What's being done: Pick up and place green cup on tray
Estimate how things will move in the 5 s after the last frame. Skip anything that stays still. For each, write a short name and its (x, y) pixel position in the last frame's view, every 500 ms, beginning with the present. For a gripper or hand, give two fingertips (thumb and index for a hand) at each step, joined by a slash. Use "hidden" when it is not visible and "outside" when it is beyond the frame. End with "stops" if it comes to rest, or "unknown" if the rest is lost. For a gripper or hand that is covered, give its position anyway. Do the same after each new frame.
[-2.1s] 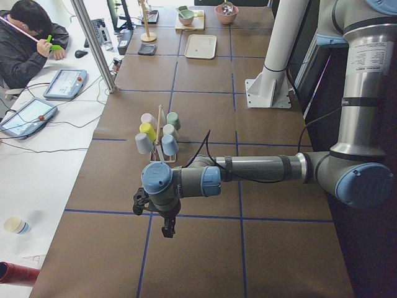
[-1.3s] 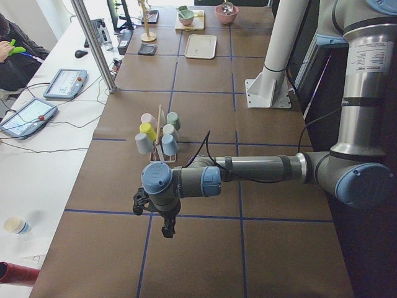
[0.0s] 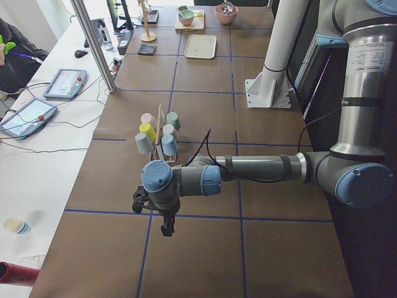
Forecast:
robot's right gripper: (194, 5)/(194, 0) (193, 17)/(194, 12) (200, 26)/(201, 22) (202, 33)/(204, 28) (204, 36)/(206, 31) (205, 37)/(206, 32) (205, 38)/(207, 33) stops

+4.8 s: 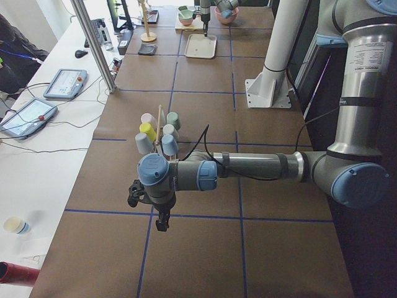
cream tray: (201, 47) (200, 46) (198, 44) (196, 39) (189, 49) (182, 60) (187, 76) (195, 86) (198, 89) stops
robot's right gripper: (206, 37)/(206, 36) (206, 36)/(206, 36) (205, 32)/(205, 31) (203, 28)/(203, 28) (196, 31)/(196, 31) (193, 48)/(193, 48) (199, 68)/(200, 68) (204, 73)/(204, 73) (204, 73)/(204, 72) (204, 73)/(204, 73) (202, 72)/(203, 69)

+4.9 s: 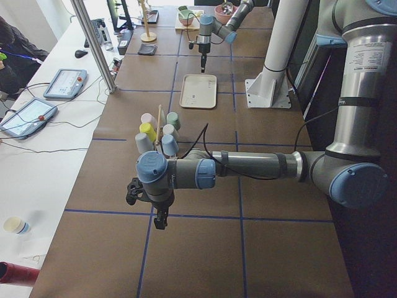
hand on the left: (1, 61)/(4, 65) (1, 61)/(4, 65) (1, 61)/(4, 64) (2, 60)/(5, 64) (2, 57)/(5, 60) (2, 52)/(6, 55) (3, 51)/(6, 53) stops
robot's left gripper: (164, 223)/(170, 200) (154, 202)/(163, 181) (148, 168)/(160, 152) (154, 139)/(169, 128) (158, 118)/(174, 112) (157, 101)/(174, 99) (167, 96)/(183, 103) (175, 93)/(189, 105) (173, 94)/(185, 106) (176, 103)/(187, 113) (176, 109)/(186, 118)
robot's right gripper: (203, 73)/(204, 70) (197, 66)/(199, 62) (192, 52)/(194, 47) (189, 37)/(191, 31) (189, 25)/(190, 19) (193, 18)/(192, 12) (194, 15)/(194, 9) stops

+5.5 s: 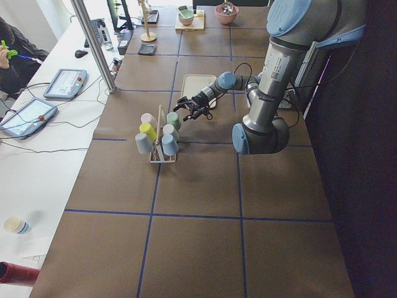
green cup: (174, 121) (174, 121) (174, 121) (174, 121) (173, 120) (171, 120) (169, 117) (167, 111) (166, 106) (165, 97) (166, 84)
hand on the left: (4, 50)/(9, 52) (5, 49)/(10, 51) (6, 48)/(10, 51) (6, 47)/(11, 50) (5, 48)/(10, 52) (3, 56)/(6, 60) (1, 61)/(4, 65) outside outside outside (1, 63)/(3, 66)
robot's left gripper: (174, 111)/(184, 120) (171, 115)/(180, 124) (166, 117)/(175, 127) (165, 119)/(174, 128) (165, 120)/(173, 129) (163, 121)/(170, 129) (163, 119)/(169, 126) (162, 114)/(168, 121) (159, 108)/(166, 116) (158, 100)/(165, 108) (157, 83)/(164, 93)

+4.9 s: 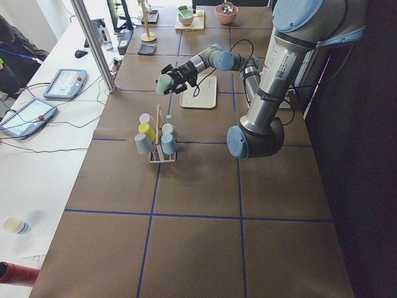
green cup: (164, 84) (171, 82) (178, 80) (183, 78) (186, 76) (189, 78) (193, 80) (194, 81) (195, 83) stops
hand on the left: (1, 63)/(3, 66) (1, 62)/(3, 66) (1, 62)/(3, 65) (1, 62)/(3, 65) (1, 62)/(3, 65) (2, 58)/(6, 61) (4, 52)/(9, 56) stops
robot's left gripper: (156, 85)/(163, 95) (161, 83)/(170, 93) (169, 80)/(178, 86) (177, 76)/(185, 78) (180, 77)/(188, 76) (185, 81)/(193, 78) (189, 83)/(196, 78) (189, 82)/(197, 77) (189, 83)/(196, 78) (188, 84)/(198, 78) (186, 83)/(196, 76)

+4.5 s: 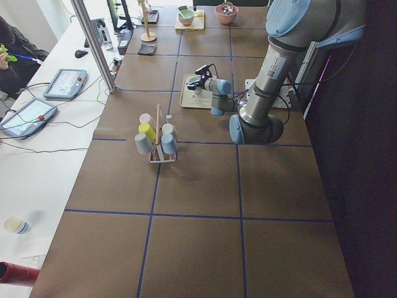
robot's left gripper: (188, 84)/(198, 78) (186, 83)/(196, 76) (184, 76)/(195, 70) (180, 71)/(191, 65) (167, 69)/(178, 63) (151, 79)/(162, 71) (138, 112)/(147, 97) (143, 174)/(153, 156) (157, 216)/(165, 195) (161, 227)/(168, 205) (162, 227)/(169, 204)
robot's right gripper: (195, 12)/(196, 7) (195, 12)/(196, 7) (195, 12)/(196, 7) (195, 12)/(195, 7) (194, 12)/(195, 7) (194, 11)/(194, 6) (193, 10)/(193, 5) (192, 9)/(193, 4) (192, 7)/(193, 2) (191, 2)/outside outside

